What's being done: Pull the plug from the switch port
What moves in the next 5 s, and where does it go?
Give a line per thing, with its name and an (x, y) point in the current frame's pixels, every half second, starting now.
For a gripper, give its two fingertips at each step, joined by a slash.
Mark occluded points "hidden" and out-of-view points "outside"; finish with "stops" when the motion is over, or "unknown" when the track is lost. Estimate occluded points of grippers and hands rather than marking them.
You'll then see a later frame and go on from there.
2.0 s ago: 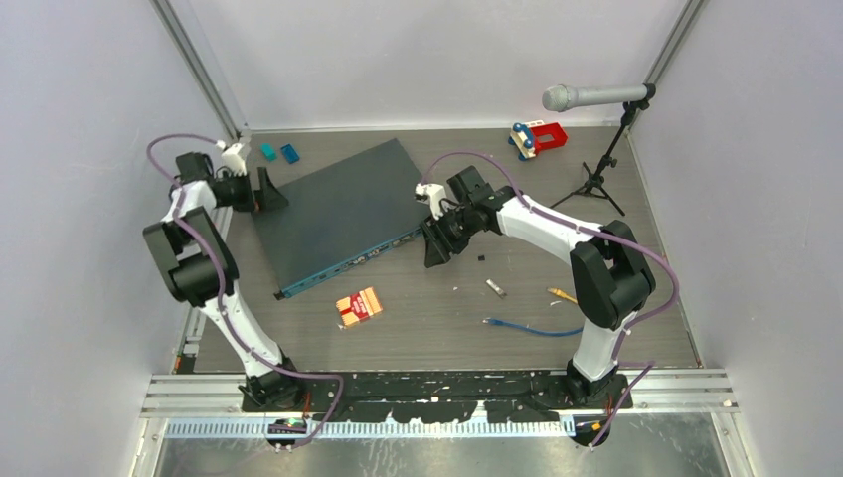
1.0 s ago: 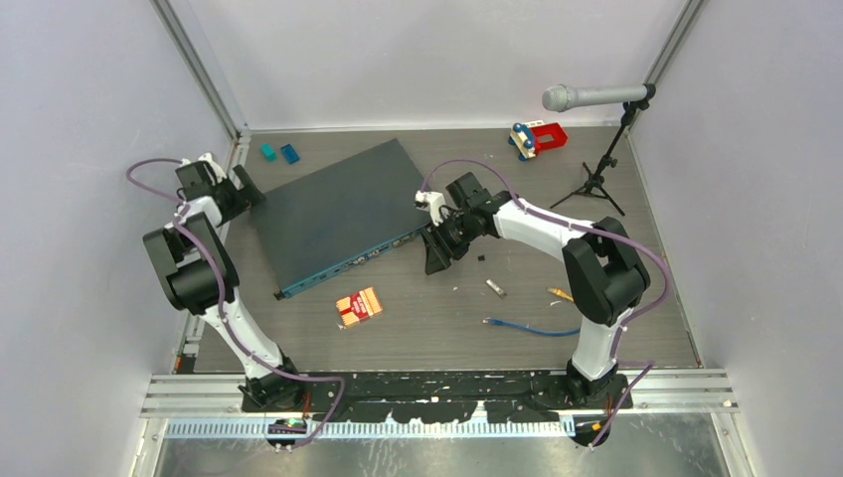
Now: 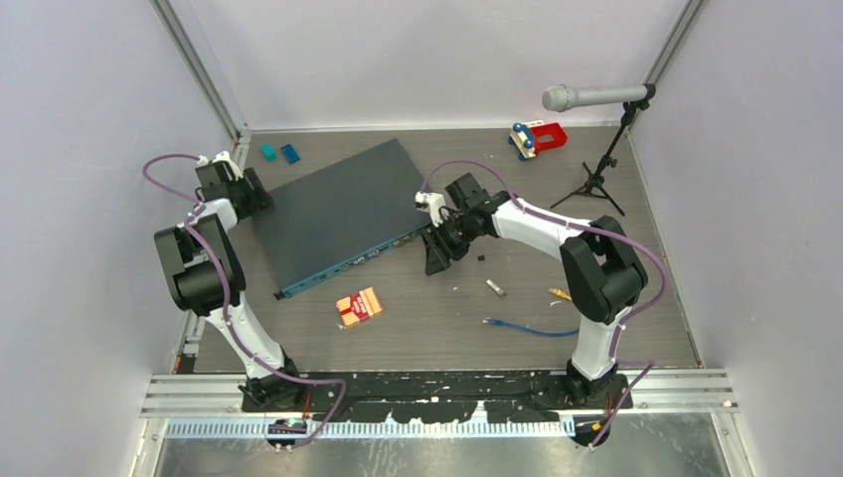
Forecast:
dark grey network switch: (342, 215) (342, 215) (377, 214) (430, 214) (444, 216) (444, 216) (444, 216) (444, 216) (442, 216) (434, 215) (423, 211)
small metal plug: (350, 265) (350, 265) hidden hidden hidden hidden (452, 268) (452, 268) (455, 267) (455, 262) (453, 252)
small metal plug: (362, 260) (362, 260) hidden hidden hidden hidden (465, 264) (465, 264) (466, 263) (465, 256) (463, 245)
robot's left gripper: (256, 210)/(275, 200) (257, 209)/(277, 200) (261, 210)/(280, 200) (350, 209)/(364, 204) (351, 223)/(361, 220) (343, 186)/(367, 186) (367, 175)/(390, 177) (383, 178)/(404, 179) (385, 182)/(400, 183) (369, 191)/(382, 190) (354, 196)/(368, 193)
robot's right gripper: (428, 274)/(437, 265) (428, 273)/(438, 265) (428, 271)/(437, 263) (430, 272)/(440, 264) (454, 268)/(465, 259) (455, 285)/(466, 275) (491, 256)/(503, 246) (533, 271)/(545, 262) (531, 255)/(541, 250) (520, 238)/(530, 233) (507, 219)/(518, 213)

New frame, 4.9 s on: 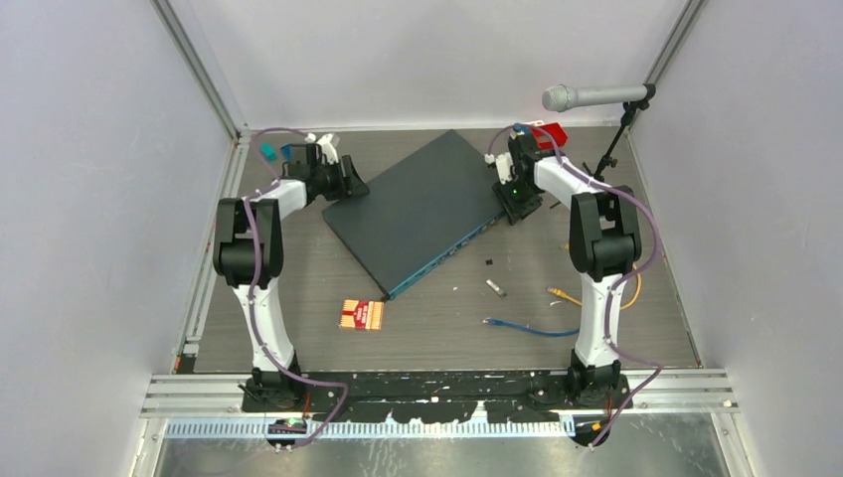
robot's left gripper: (356, 194)/(370, 191) (353, 200)/(372, 196) (343, 187)/(370, 181) (333, 184)/(363, 181) (331, 186)/(362, 183) stops
robot's right gripper: (509, 223)/(519, 217) (492, 222)/(507, 213) (453, 253)/(467, 243) (443, 262)/(454, 253) (446, 267)/(457, 258) (444, 264)/(455, 255) (446, 264)/(456, 255) (446, 264)/(456, 254) (446, 262)/(455, 253) stops

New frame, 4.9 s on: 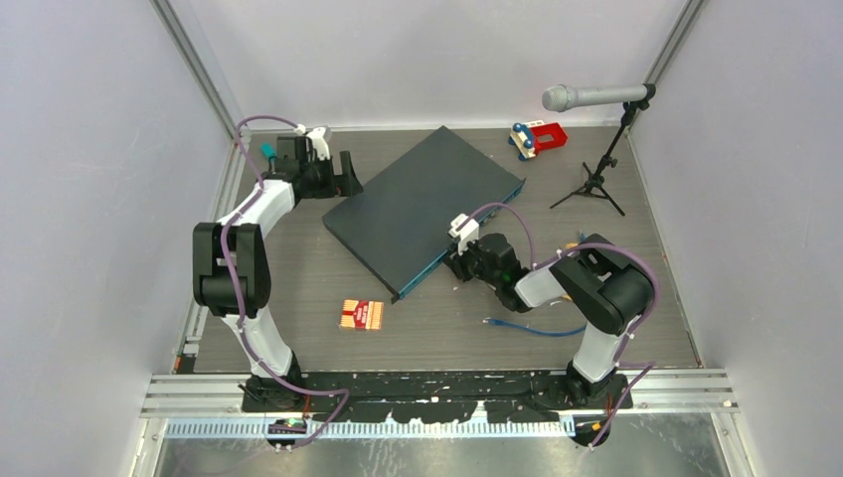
small metal plug: hidden hidden (464, 258) (466, 261) (468, 263) (470, 265) (465, 267) (474, 255) (510, 278) hidden (519, 285)
robot's left gripper: (333, 191)/(362, 188) (332, 195)/(362, 197) (334, 193)/(363, 198) (367, 202)/(391, 220) (367, 204)/(391, 223) (376, 214)/(399, 237) (374, 221)/(396, 242) (375, 218)/(397, 240) (379, 220)/(401, 242) (380, 219)/(402, 245) (408, 236)/(426, 269)
robot's right gripper: (446, 257)/(450, 254) (453, 261)/(457, 258) (465, 265)/(468, 262) (467, 264)/(470, 261) (470, 266)/(473, 263) (472, 270)/(475, 268) (470, 275)/(473, 273) (473, 257)/(476, 254) (526, 291)/(528, 287) (528, 303)/(539, 290) (518, 264)/(534, 252)

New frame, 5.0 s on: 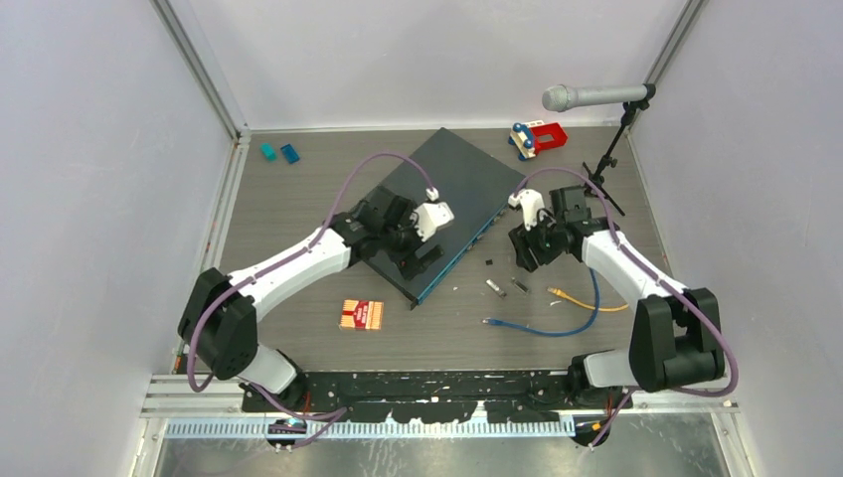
dark grey network switch: (429, 212) (429, 212) (429, 212) (429, 212) (429, 212) (424, 210) (394, 211) (388, 213) stops
red and yellow card box: (362, 314) (362, 314) (362, 314) (362, 314) (362, 314) (361, 315) (343, 325) stops
small metal plug: (470, 246) (470, 246) (470, 246) (470, 246) (470, 246) (461, 246) (431, 248) hidden hidden hidden (423, 250)
robot's left gripper: (409, 236)/(426, 269) (411, 260)/(424, 297) (414, 260)/(425, 297) (415, 262)/(426, 298) (416, 262)/(426, 298) (406, 261)/(416, 296) (374, 264)/(386, 299) (372, 251)/(388, 287) (371, 222)/(396, 251) (342, 211)/(374, 225) (343, 208)/(375, 222)
robot's right gripper: (518, 263)/(534, 251) (523, 219)/(545, 213) (520, 179)/(547, 181) (520, 150)/(542, 156) (516, 166)/(528, 172) (517, 173)/(521, 175) (485, 179)/(492, 181) (480, 190)/(498, 188) (480, 213)/(497, 206) (439, 255)/(449, 245) (422, 258)/(430, 250)

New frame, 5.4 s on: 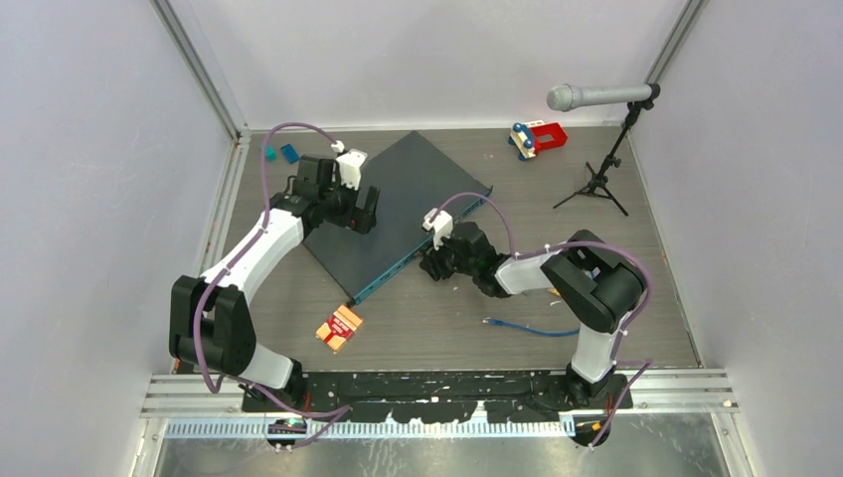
small metal plug: (423, 250) (423, 250) (423, 250) (423, 250) (423, 250) (427, 255) (435, 263) (444, 271) (454, 281) (464, 290) (464, 290)
robot's left gripper: (343, 208)/(376, 222) (343, 208)/(375, 221) (343, 209)/(375, 222) (344, 210)/(376, 223) (348, 223)/(377, 241) (356, 230)/(382, 254) (354, 226)/(380, 251) stops
robot's right gripper: (421, 264)/(429, 256) (419, 257)/(428, 249) (418, 255)/(425, 249) (420, 254)/(423, 251) (421, 255)/(425, 252) (426, 259)/(430, 256) (439, 270)/(443, 267) (447, 284)/(451, 280) (455, 287)/(458, 283) (471, 299)/(475, 292) (470, 295)/(482, 277)

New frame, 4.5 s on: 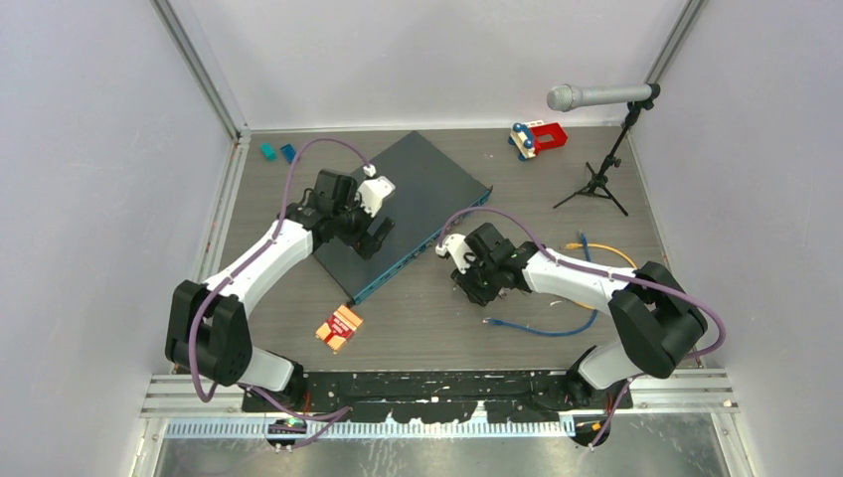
robot's left gripper: (354, 222)/(380, 247) (353, 221)/(379, 247) (339, 212)/(368, 236) stops
robot's right gripper: (472, 300)/(476, 293) (469, 291)/(482, 273) (464, 245)/(484, 230) (461, 237)/(489, 223) (457, 235)/(477, 224) (462, 231)/(471, 225) (454, 219)/(462, 214) (458, 231)/(464, 225) (456, 222)/(461, 218) (454, 222)/(459, 217) (468, 218)/(472, 215)

